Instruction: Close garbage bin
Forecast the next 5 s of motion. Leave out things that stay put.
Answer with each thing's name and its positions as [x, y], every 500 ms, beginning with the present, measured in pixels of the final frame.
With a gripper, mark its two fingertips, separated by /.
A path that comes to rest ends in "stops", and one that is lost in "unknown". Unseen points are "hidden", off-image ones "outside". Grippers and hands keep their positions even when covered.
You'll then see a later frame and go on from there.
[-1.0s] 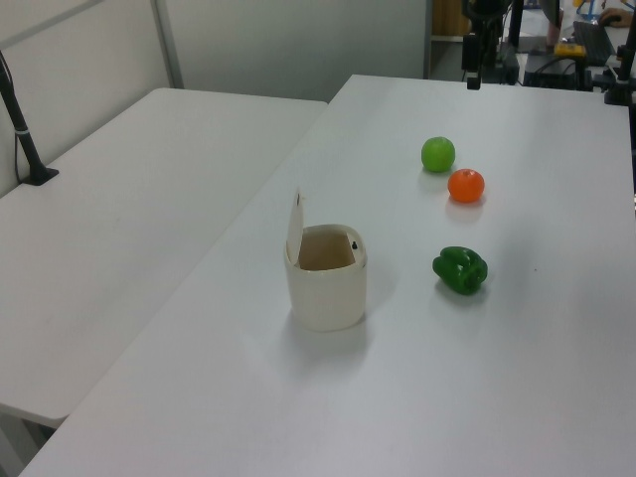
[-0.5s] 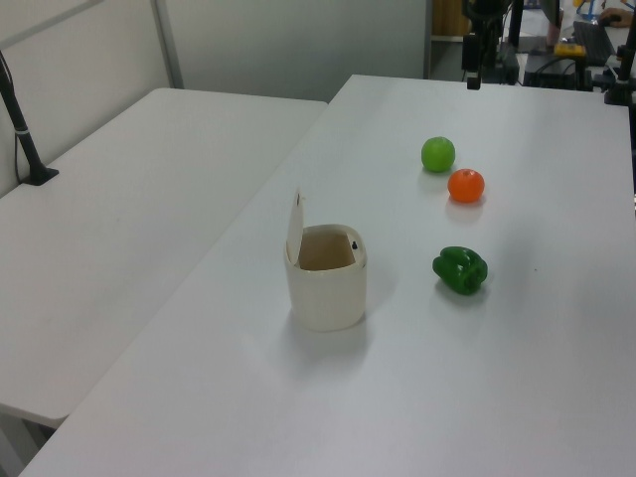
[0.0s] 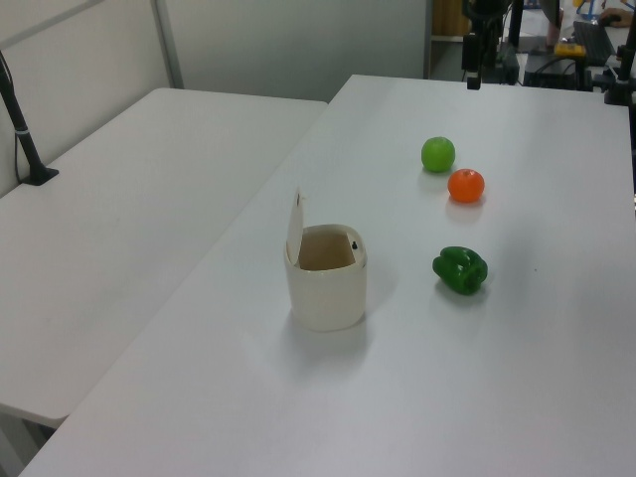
gripper: [489, 67]/[474, 89] [489, 67]/[474, 89] [487, 74]/[476, 90] [482, 85]/[482, 85] [479, 88]/[479, 88] [437, 103]/[437, 103] [379, 117]/[379, 118] [335, 132]/[334, 132] [306, 150]/[306, 150] [283, 184]/[283, 184] [279, 187]/[279, 188]

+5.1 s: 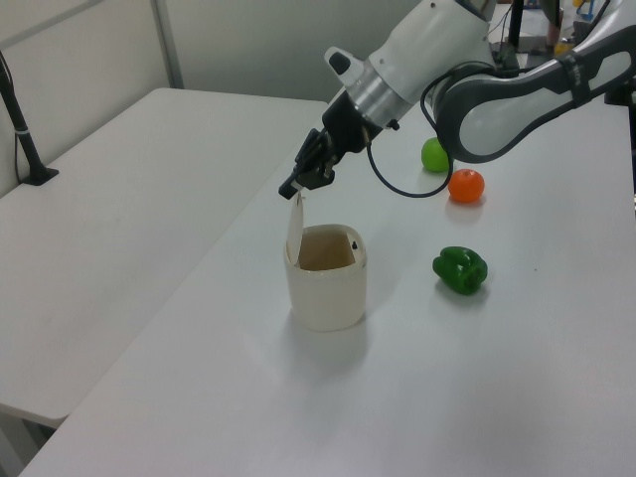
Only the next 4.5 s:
cream garbage bin lid: [295, 228] [303, 232] [316, 238] [323, 245] stops
gripper: [283, 193]/[283, 194] [298, 207]/[298, 208] [325, 218]/[325, 218] [341, 230]/[341, 230] [345, 241]/[345, 241] [345, 241]/[345, 242] [344, 237]/[344, 237] [375, 173]/[375, 173] [451, 111]/[451, 111] [472, 96]/[471, 98]

